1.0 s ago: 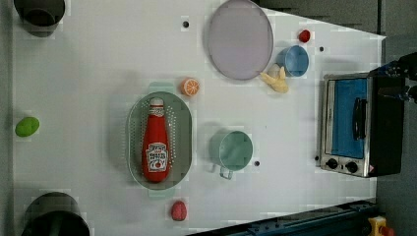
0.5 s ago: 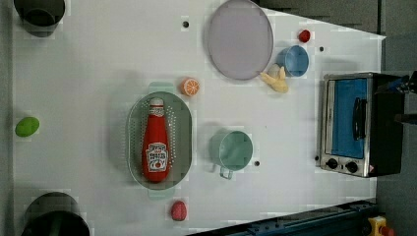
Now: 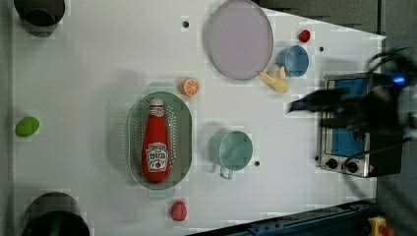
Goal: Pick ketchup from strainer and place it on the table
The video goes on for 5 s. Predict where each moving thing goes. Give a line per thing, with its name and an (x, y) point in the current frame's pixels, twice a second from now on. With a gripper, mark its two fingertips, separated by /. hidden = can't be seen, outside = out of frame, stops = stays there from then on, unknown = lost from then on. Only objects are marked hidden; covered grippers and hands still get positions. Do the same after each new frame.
red ketchup bottle: (156, 143) (156, 143) (156, 143) (155, 142) (155, 142) (158, 142) (164, 144) (201, 115) (246, 81) (310, 73) (332, 87)
black robot gripper: (320, 123)/(287, 110) (210, 178)/(194, 172) (167, 174)/(152, 170) (164, 169)/(147, 166) (161, 163)/(142, 162) (163, 163)/(143, 162) (169, 166)/(150, 164) (209, 139)/(185, 137) (255, 106)/(227, 103) (320, 89)/(297, 84) (340, 98)/(321, 93)

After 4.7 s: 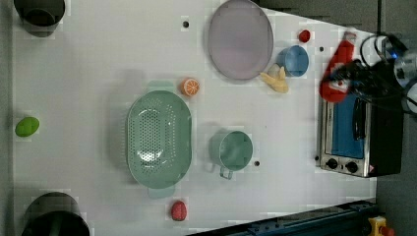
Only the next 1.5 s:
red ketchup bottle: (339, 70) (326, 100) (291, 107) (275, 109)
black robot gripper: (349, 82)/(328, 76) (333, 111)/(314, 106) (296, 119)/(279, 117) (294, 116)/(273, 107)

